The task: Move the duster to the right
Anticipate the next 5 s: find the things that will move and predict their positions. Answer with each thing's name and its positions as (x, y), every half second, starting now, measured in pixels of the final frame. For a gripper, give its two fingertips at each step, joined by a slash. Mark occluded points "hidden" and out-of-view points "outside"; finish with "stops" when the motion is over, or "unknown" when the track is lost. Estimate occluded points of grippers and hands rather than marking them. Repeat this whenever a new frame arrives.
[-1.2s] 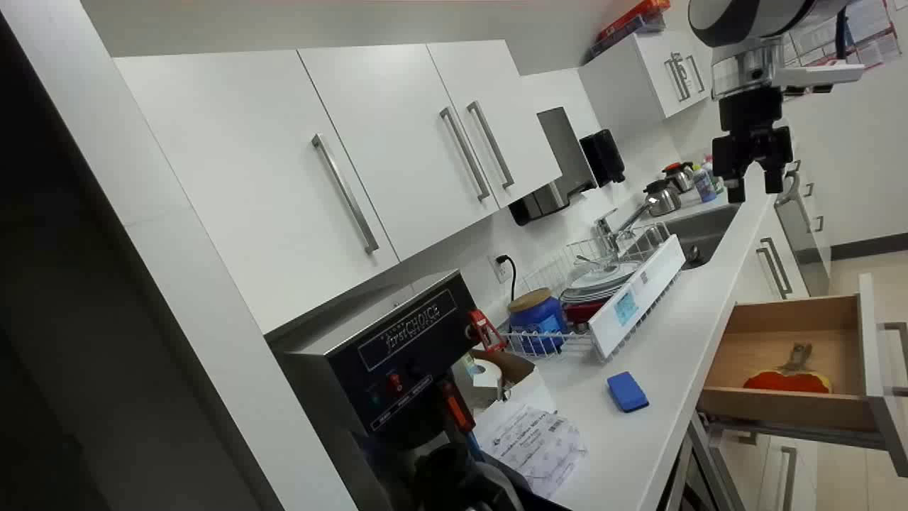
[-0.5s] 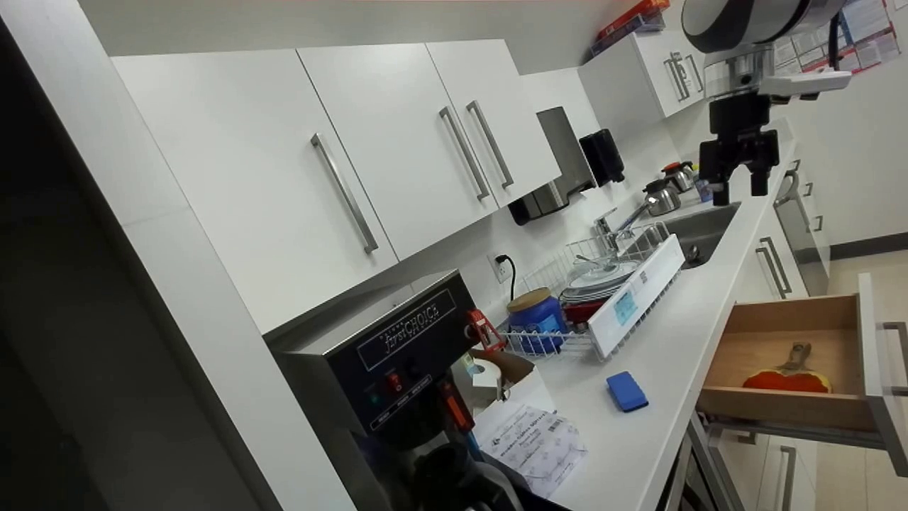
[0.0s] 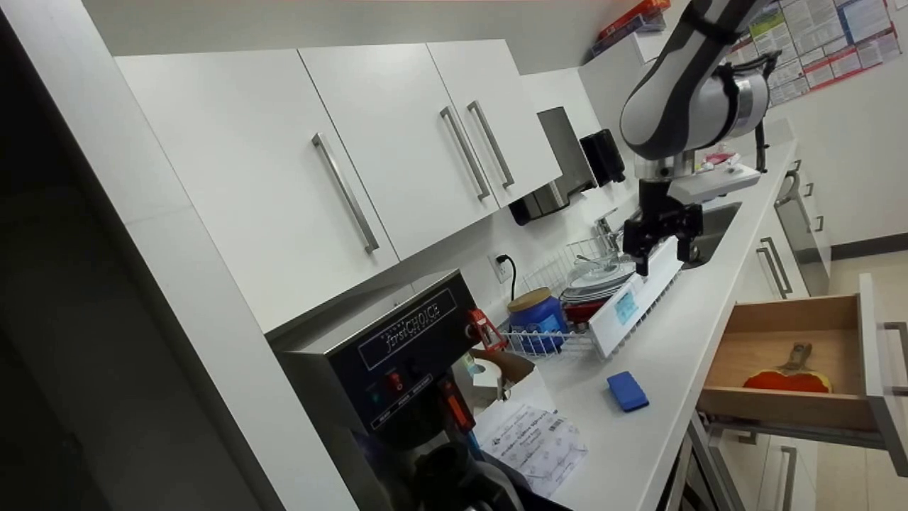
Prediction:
blue duster: (627, 392) (627, 392) (627, 392) (627, 392) (627, 392) (627, 392) (626, 393) (626, 393) (641, 366) (676, 317) (682, 317)
gripper: (681, 260)/(644, 273) (678, 271)/(641, 284) (650, 295)/(611, 303) (641, 330)/(602, 341) (645, 355)/(606, 367) (644, 368)/(607, 381) (641, 377)/(605, 392) (633, 388)/(612, 397) (639, 367)/(618, 374) (688, 312)/(665, 317) (698, 303)/(675, 304)

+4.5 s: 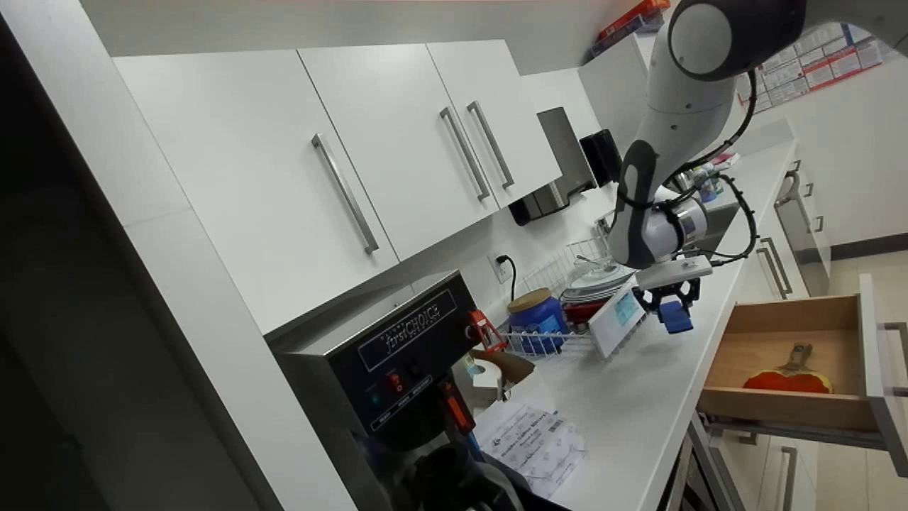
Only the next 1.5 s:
blue duster: (675, 317) (682, 317) (689, 317) (694, 317)
gripper: (685, 314)/(662, 320) (699, 302)/(675, 304) (695, 311)/(672, 310) (705, 304)/(670, 302)

